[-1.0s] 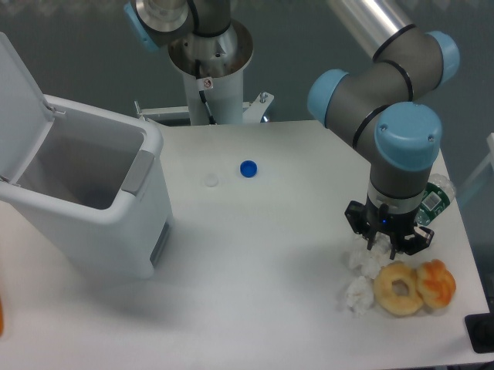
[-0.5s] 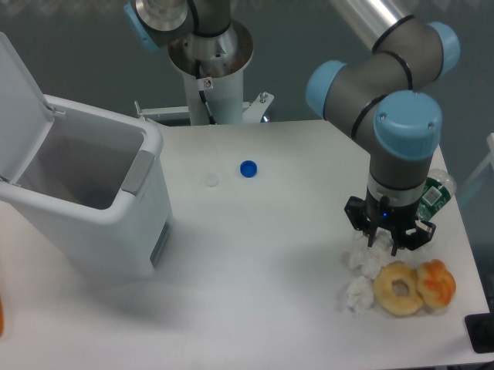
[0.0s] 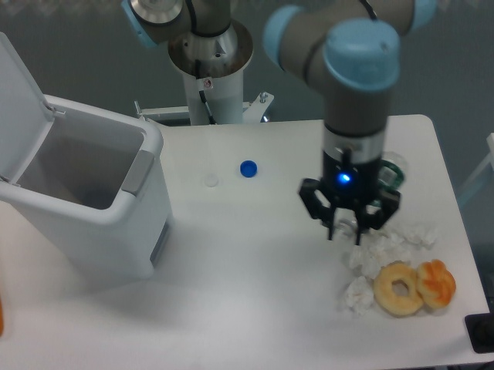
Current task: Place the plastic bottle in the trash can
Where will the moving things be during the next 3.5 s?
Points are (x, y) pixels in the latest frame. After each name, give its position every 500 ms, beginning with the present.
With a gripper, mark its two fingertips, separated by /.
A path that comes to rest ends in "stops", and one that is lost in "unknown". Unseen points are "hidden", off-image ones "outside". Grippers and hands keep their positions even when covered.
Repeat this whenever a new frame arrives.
clear plastic bottle with green label: (372, 192) (279, 173) (163, 153) (94, 156) (69, 188) (86, 205) (95, 206) (96, 207)
gripper: (348, 240)/(343, 239) (262, 216)/(258, 216) (134, 186)/(129, 186) (61, 190)/(55, 189) (52, 204)/outside (70, 201)/outside (246, 203)/(187, 190) (349, 199)/(302, 179)

